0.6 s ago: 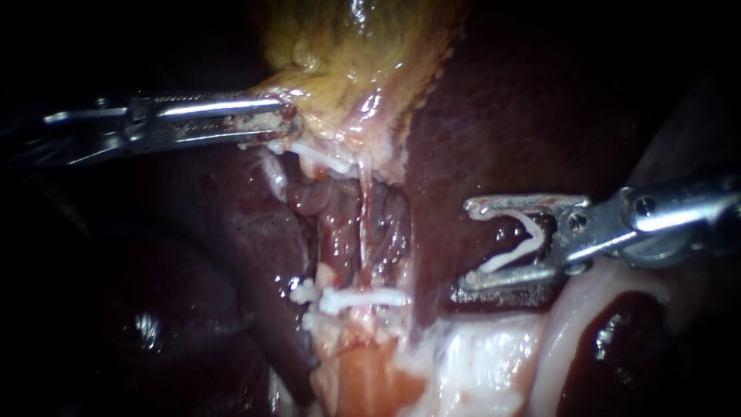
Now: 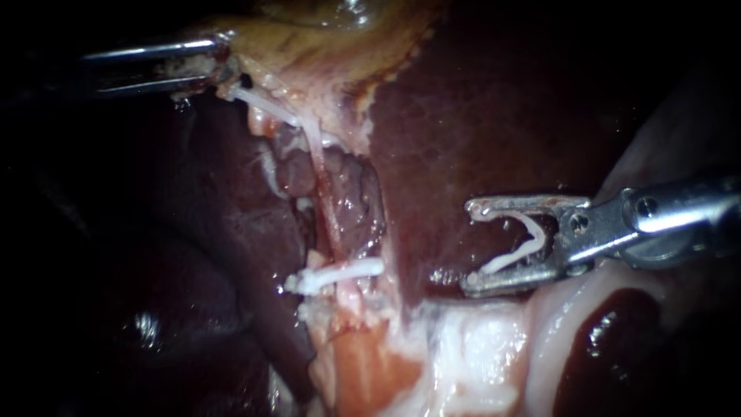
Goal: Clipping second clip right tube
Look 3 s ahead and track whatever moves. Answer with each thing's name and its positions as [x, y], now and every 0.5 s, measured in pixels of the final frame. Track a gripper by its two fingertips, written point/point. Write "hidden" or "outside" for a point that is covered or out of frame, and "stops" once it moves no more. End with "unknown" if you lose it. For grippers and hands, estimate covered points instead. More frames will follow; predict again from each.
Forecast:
white surgical clip: [513, 241] [456, 247] [399, 253] [342, 258] [327, 286] [331, 296] [332, 297]
right gripper: [468, 208]/[467, 284] [415, 218]/[410, 289] [362, 228]/[354, 294] [309, 237]/[298, 299] [283, 270]/[286, 332] [284, 286]/[288, 338] [284, 301]/[286, 322]

